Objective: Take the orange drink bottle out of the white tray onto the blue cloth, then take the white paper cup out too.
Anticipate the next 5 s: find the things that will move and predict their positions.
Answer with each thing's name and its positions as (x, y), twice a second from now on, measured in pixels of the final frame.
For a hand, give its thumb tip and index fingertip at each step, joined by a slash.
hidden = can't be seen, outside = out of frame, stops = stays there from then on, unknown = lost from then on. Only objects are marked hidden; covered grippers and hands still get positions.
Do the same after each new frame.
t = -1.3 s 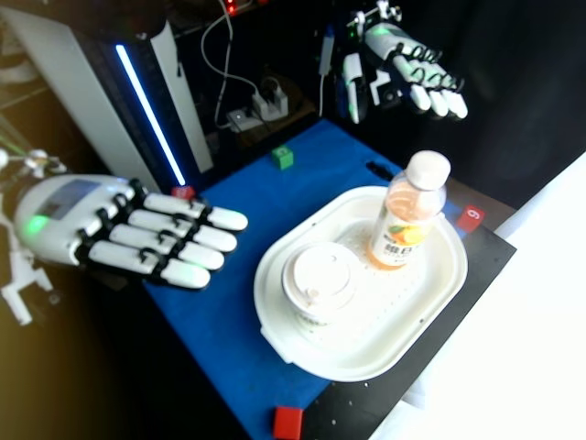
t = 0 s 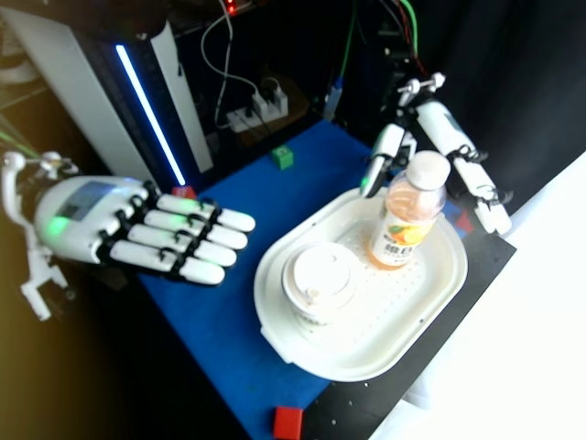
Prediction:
orange drink bottle: (407, 213) (395, 205) (389, 148) (345, 99) (317, 125) (319, 135) (327, 137) stops
white paper cup with lid: (320, 284) (320, 284) (320, 284) (320, 284) (320, 284) (320, 284) (320, 284) (320, 284) (320, 284) hidden (302, 288)
left robot hand: (201, 211)/(253, 224) (200, 213)/(252, 227) (199, 217)/(250, 232) (198, 220)/(250, 235) (196, 221)/(248, 238) (198, 222)/(251, 237) (200, 222)/(254, 236) (245, 218)/(306, 225) (317, 239)/(384, 250) (336, 260)/(404, 284) (333, 257)/(381, 278)
right robot hand: (365, 194)/(490, 228) (359, 199)/(442, 220) (351, 159)/(419, 171) (315, 110)/(368, 116) (303, 134)/(335, 147) (313, 123)/(360, 136) (328, 99)/(399, 110) (339, 90)/(418, 95) (344, 84)/(434, 98) (347, 81)/(444, 95) (348, 81)/(444, 96)

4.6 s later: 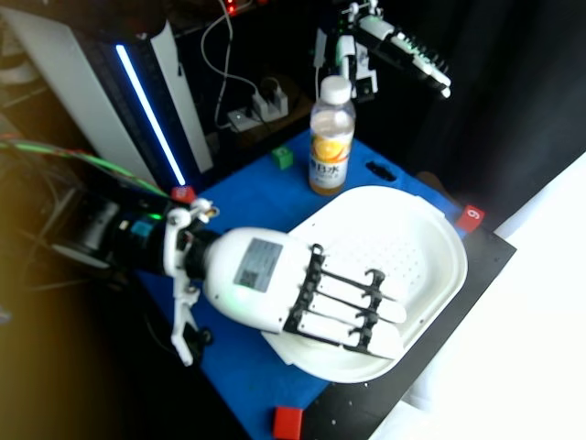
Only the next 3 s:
white paper cup with lid: hidden (302, 288) (272, 250) (243, 211) (231, 207) (231, 214) (231, 214)
left robot hand: (337, 264)/(406, 291) (331, 255)/(375, 275) (296, 216)/(333, 222) (261, 176)/(290, 168) (253, 165)/(282, 160) (251, 166)/(289, 158) (239, 148)/(284, 132)
right robot hand: (347, 81)/(445, 94) (349, 81)/(444, 96) (351, 84)/(447, 94) (353, 88)/(450, 91) (355, 91)/(450, 91) stops

